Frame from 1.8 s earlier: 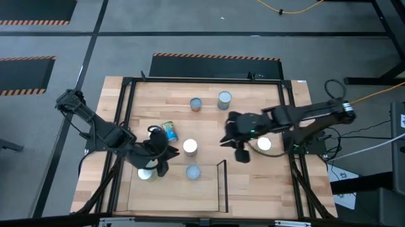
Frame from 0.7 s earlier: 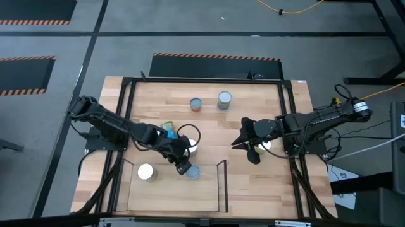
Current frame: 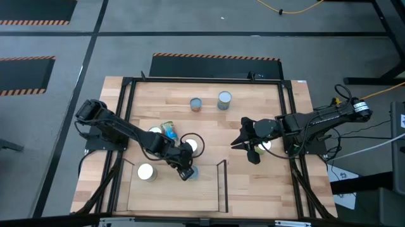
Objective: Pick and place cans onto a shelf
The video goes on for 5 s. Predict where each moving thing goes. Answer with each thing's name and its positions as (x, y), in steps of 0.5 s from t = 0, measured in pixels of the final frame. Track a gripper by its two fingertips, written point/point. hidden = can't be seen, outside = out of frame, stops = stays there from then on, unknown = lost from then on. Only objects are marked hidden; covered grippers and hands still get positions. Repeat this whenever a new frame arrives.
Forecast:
light blue can: (192, 173) (190, 177) (181, 191) (163, 205) (150, 209) hidden hidden (147, 197) (147, 197) (147, 197) hidden
robot's left gripper: (187, 168)/(189, 170) (187, 169)/(187, 170) (180, 183)/(180, 183) (155, 203)/(155, 203) (145, 200)/(145, 200) (142, 195)/(142, 195) (142, 195)/(142, 195) (141, 193)/(141, 193) (141, 193)/(142, 193) (140, 192)/(142, 194) (144, 196)/(145, 199)

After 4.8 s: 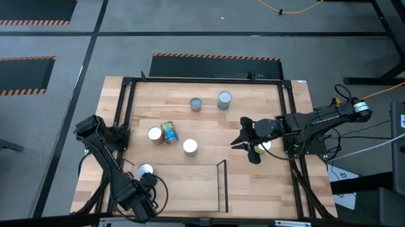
robot's left gripper: (141, 194)/(143, 196) (147, 200)/(148, 202) (152, 202)/(154, 204) (152, 201)/(154, 203) (149, 203)/(151, 205) (150, 201)/(152, 203) (150, 200)/(151, 202) (151, 200)/(152, 202) (156, 201)/(157, 202) (180, 170)/(181, 172) (182, 146)/(183, 149)

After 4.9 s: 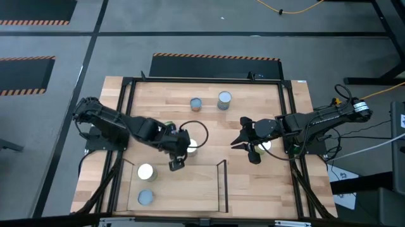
blue and green labelled can: (169, 132) hidden hidden hidden hidden (169, 132) (169, 132) (170, 132) (174, 131) stops
robot's left gripper: (183, 150)/(184, 152) (163, 135)/(165, 141) (152, 138)/(153, 144) (154, 137)/(155, 143) (157, 136)/(158, 142) (155, 136)/(156, 141) (156, 138)/(156, 139) (156, 139)/(156, 139) (159, 141)/(159, 141) (166, 145)/(166, 145) (176, 154)/(176, 154)

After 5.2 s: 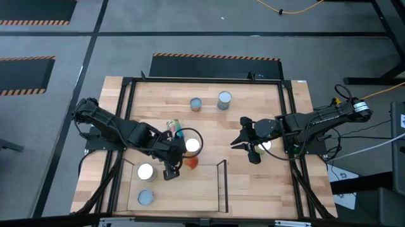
red and orange can: (187, 160) (192, 172) (191, 172) (190, 173) (191, 172) (190, 172) (188, 173) stops
blue and green labelled can: (175, 130) (167, 133) (161, 135) (158, 135) (159, 135) (165, 134) (173, 131) (176, 130) (175, 130) (169, 132) (162, 134)
robot's left gripper: (180, 160)/(180, 160) (185, 175)/(185, 175) (185, 172)/(185, 172) (184, 174)/(184, 174) (184, 174)/(184, 174) (183, 174)/(183, 174) (180, 175)/(180, 175) (178, 173)/(178, 173) stops

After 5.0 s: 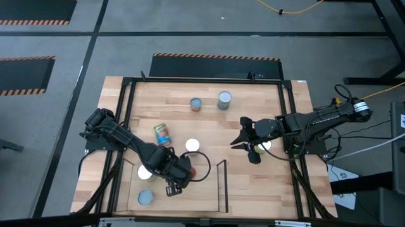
red and orange can: (186, 173) (189, 174) (192, 179) (197, 186) (200, 188) (201, 187) (202, 186) stops
blue and green labelled can: (162, 134) (159, 136) (162, 134) (168, 133) (174, 131) (174, 130) (172, 131) (167, 133) (162, 135) (162, 135) (166, 133)
robot's left gripper: (176, 175)/(176, 175) (178, 174)/(179, 178) (178, 178)/(179, 181) (185, 193)/(185, 195) (189, 189)/(189, 191) (189, 188)/(189, 190) (191, 185)/(191, 187) (191, 182)/(192, 188) (191, 179)/(191, 186) (193, 177)/(193, 183) (195, 175)/(194, 181)
robot's right gripper: (231, 148)/(231, 145) (231, 148)/(231, 145) (231, 148)/(231, 145) (231, 148)/(231, 145) (234, 153)/(233, 150) (241, 168)/(239, 166) stops

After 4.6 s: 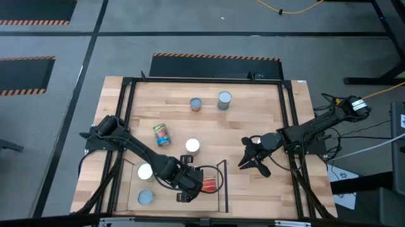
red and orange can: (204, 185) (204, 184) (205, 183) (205, 184) (204, 188) (200, 187) (194, 172) (190, 175) (189, 176) stops
blue and green labelled can: (162, 135) (167, 133) (172, 131) (175, 131) (173, 131) (168, 133) (163, 135) (161, 135) (166, 134) (171, 132) (176, 131)
robot's left gripper: (194, 177)/(193, 183) (195, 175)/(194, 181) (196, 175)/(195, 180) (196, 178)/(195, 178) (192, 183)/(192, 183) (186, 178)/(186, 178) (179, 165)/(179, 165) (178, 170)/(178, 170) stops

